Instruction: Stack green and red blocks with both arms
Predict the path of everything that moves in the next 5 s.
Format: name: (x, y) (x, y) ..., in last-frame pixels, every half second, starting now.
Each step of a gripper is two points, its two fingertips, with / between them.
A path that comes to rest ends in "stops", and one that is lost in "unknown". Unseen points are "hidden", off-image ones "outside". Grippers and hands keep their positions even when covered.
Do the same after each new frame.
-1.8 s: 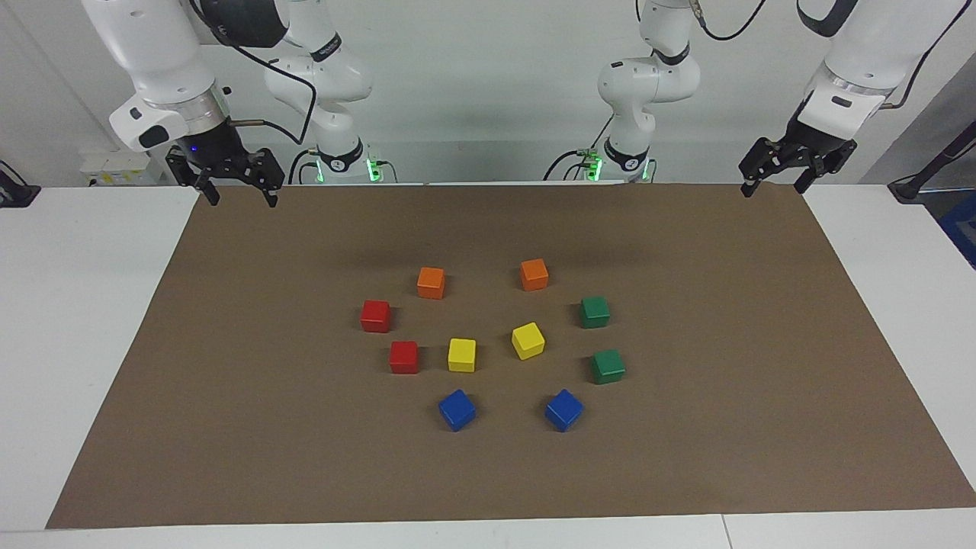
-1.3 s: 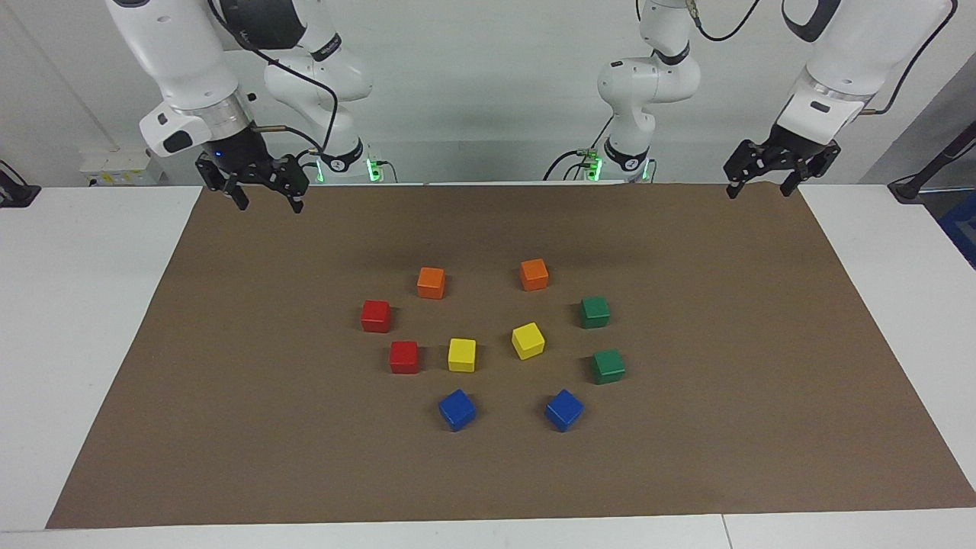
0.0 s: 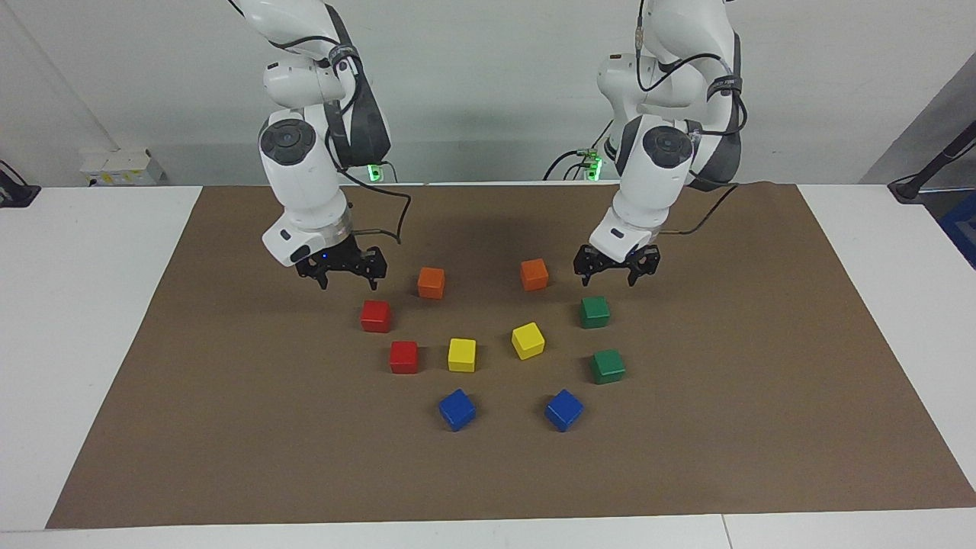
red block: (375, 316) (375, 316) (375, 316) (375, 316) (375, 316) (364, 318) (310, 325) (263, 328) (262, 328) (266, 334) (270, 337)
green block: (593, 311) (593, 311) (593, 311) (592, 312) (594, 314) (650, 306) (738, 295) (759, 301) (753, 307) stops
robot's left gripper: (587, 285)/(629, 284) (578, 308)/(618, 305) (575, 315)/(613, 311) (571, 320)/(606, 315) (577, 321)/(599, 317) (630, 313)/(652, 310) (742, 295)/(765, 294) (747, 305)/(769, 304) (741, 313)/(763, 312) (741, 313)/(764, 312) (749, 303)/(791, 304)
robot's right gripper: (327, 286)/(373, 287) (338, 298)/(382, 301) (347, 311)/(390, 314) (349, 316)/(391, 319) (355, 315)/(396, 317) (364, 319)/(388, 319) (289, 330)/(316, 327) (246, 329)/(273, 326) (250, 329)/(276, 326) (254, 333)/(280, 331) (256, 338)/(282, 336)

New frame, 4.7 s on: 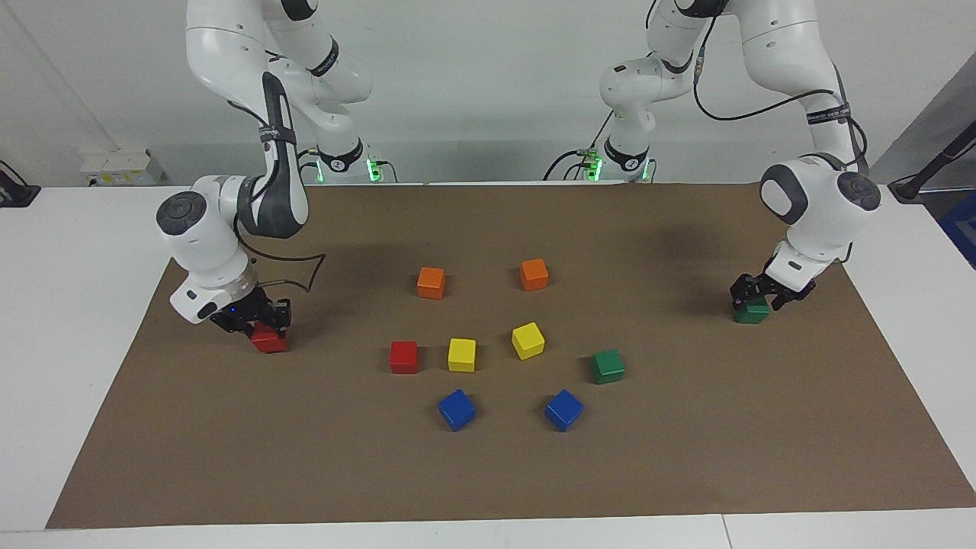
red block: (404, 357) (404, 357) (404, 357) (404, 357) (404, 357) (404, 357) (404, 357) (404, 357) (381, 346) (300, 332) (273, 332)
green block: (607, 366) (607, 366) (607, 366) (607, 366) (607, 366) (607, 366) (607, 366) (608, 366) (639, 352) (722, 313) (764, 295)
robot's left gripper: (740, 309)/(773, 308) (735, 306)/(778, 306) (642, 324)/(684, 319) (596, 352)/(636, 343) (596, 364)/(636, 355) (596, 373)/(636, 365) (592, 376)/(633, 370) (598, 376)/(622, 374) (621, 363)/(646, 360) (722, 311)/(749, 313) (767, 294)/(792, 297)
robot's right gripper: (255, 337)/(281, 335) (251, 338)/(285, 335) (235, 331)/(281, 327) (315, 314)/(362, 318) (357, 325)/(403, 327) (373, 339)/(418, 340) (381, 352)/(425, 354) (389, 362)/(429, 363) (382, 349)/(407, 350) (261, 336)/(290, 333) (249, 342)/(276, 339)

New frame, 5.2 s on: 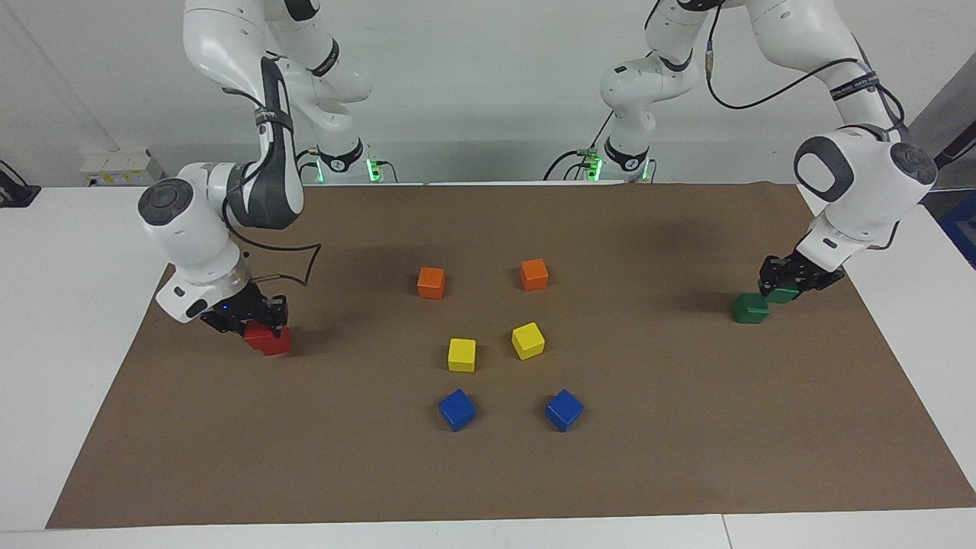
green block: (781, 288) (770, 294) (761, 296) stops
robot's left gripper: (768, 293)/(792, 296) (758, 300)/(782, 300) (750, 302)/(774, 303) (750, 301)/(773, 302) (751, 301)/(775, 302) (752, 302)/(775, 303) (750, 302)/(778, 303) (755, 291)/(798, 294) (786, 255)/(834, 257) (775, 206)/(824, 206) (771, 179)/(820, 180)
robot's right gripper: (249, 337)/(277, 334) (251, 334)/(278, 330) (248, 331)/(274, 327) (249, 332)/(275, 327) (251, 332)/(277, 327) (247, 332)/(282, 325) (238, 331)/(285, 323) (240, 305)/(290, 299) (230, 247)/(283, 242) (222, 235)/(276, 231) (215, 234)/(269, 232)

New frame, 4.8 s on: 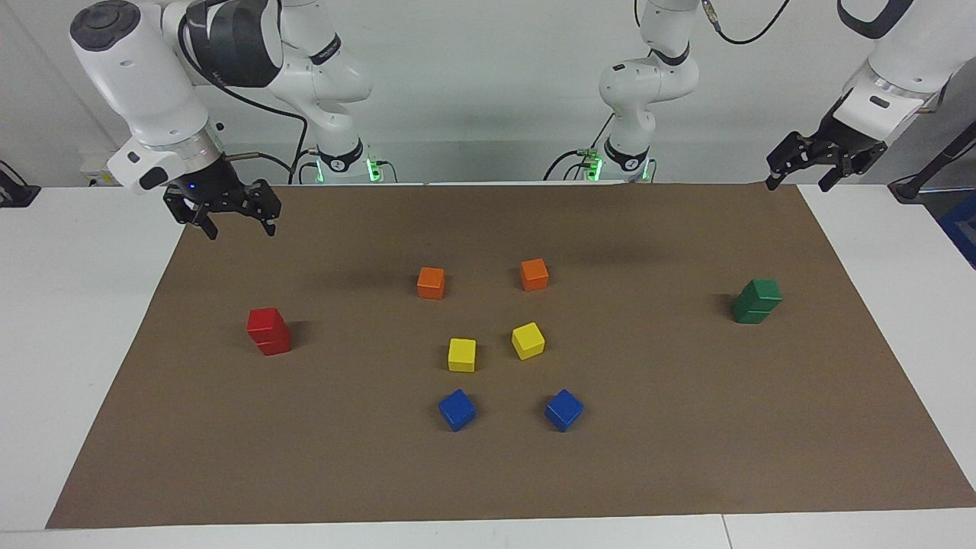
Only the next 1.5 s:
robot's right gripper: (216, 235)/(270, 232) (210, 228)/(264, 226) (205, 212)/(259, 211) (200, 211)/(255, 211)

